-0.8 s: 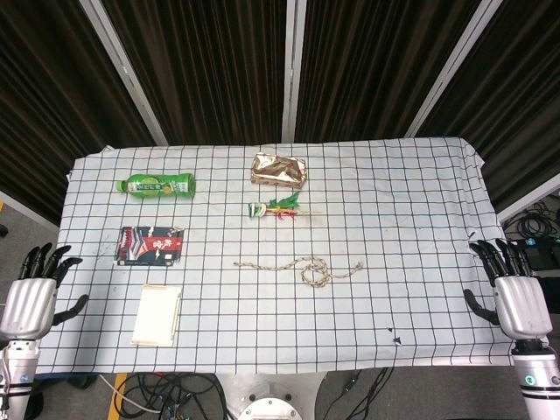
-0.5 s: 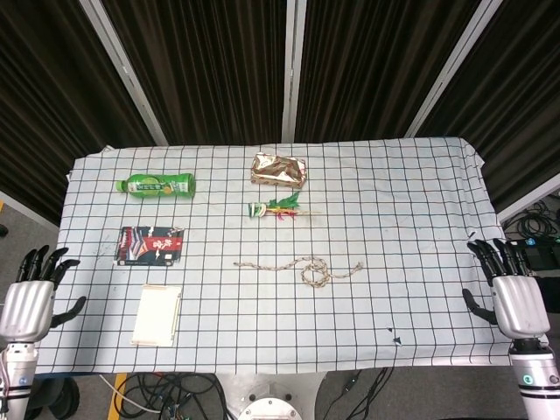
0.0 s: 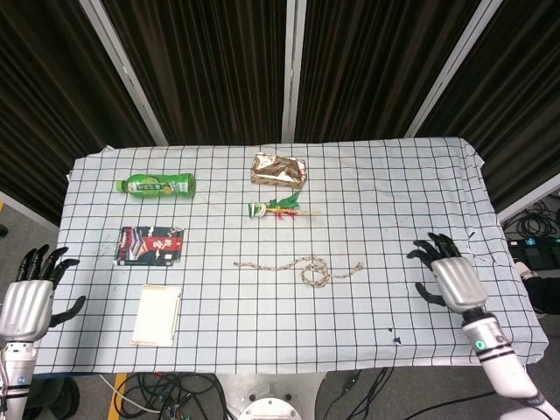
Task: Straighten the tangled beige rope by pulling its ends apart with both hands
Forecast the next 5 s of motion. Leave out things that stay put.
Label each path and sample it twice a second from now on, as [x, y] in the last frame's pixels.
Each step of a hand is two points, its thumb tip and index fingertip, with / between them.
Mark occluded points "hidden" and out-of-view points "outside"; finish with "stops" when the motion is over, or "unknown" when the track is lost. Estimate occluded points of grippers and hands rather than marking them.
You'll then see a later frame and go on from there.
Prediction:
left robot hand: [84, 297]/[80, 262] [83, 295]/[78, 260] [83, 296]/[78, 261] [81, 297]/[77, 263] [80, 297]/[76, 263] [79, 297]/[75, 263] [80, 297]/[76, 263] [100, 291]/[100, 257] [168, 284]/[175, 259] [242, 277]/[250, 263] [245, 271]/[249, 260]
right robot hand: [417, 283]/[407, 255] [376, 278]/[369, 265] [355, 277]/[348, 268] [353, 277]/[345, 270] [351, 276]/[345, 272] [351, 276]/[346, 271] [350, 276]/[346, 271] [350, 273]/[346, 270] [347, 268]/[343, 264] [346, 262]/[342, 258] [345, 261]/[341, 258]

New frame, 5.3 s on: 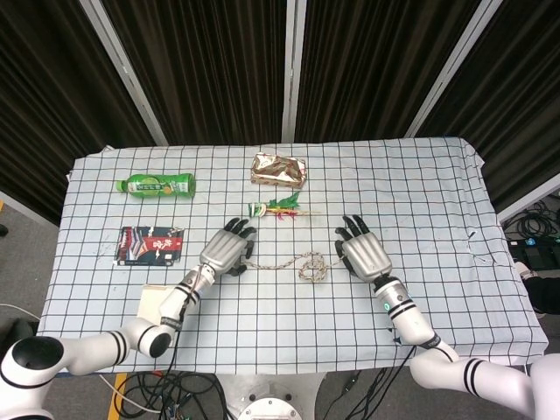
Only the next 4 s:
left robot hand: [245, 267]/[247, 259] [247, 267]/[248, 262] [248, 267]/[248, 262] [215, 261]/[217, 256] [187, 258]/[189, 252] [178, 257]/[179, 251] [178, 257]/[180, 248] [163, 257]/[166, 231] [110, 255]/[107, 219]
right robot hand: [344, 261]/[340, 257] [344, 261]/[340, 257] [344, 261]/[340, 257] [380, 255]/[377, 251] [421, 254]/[419, 250] [439, 258]/[437, 254] [435, 267]/[433, 255] [443, 272]/[443, 233] [474, 270]/[478, 228]

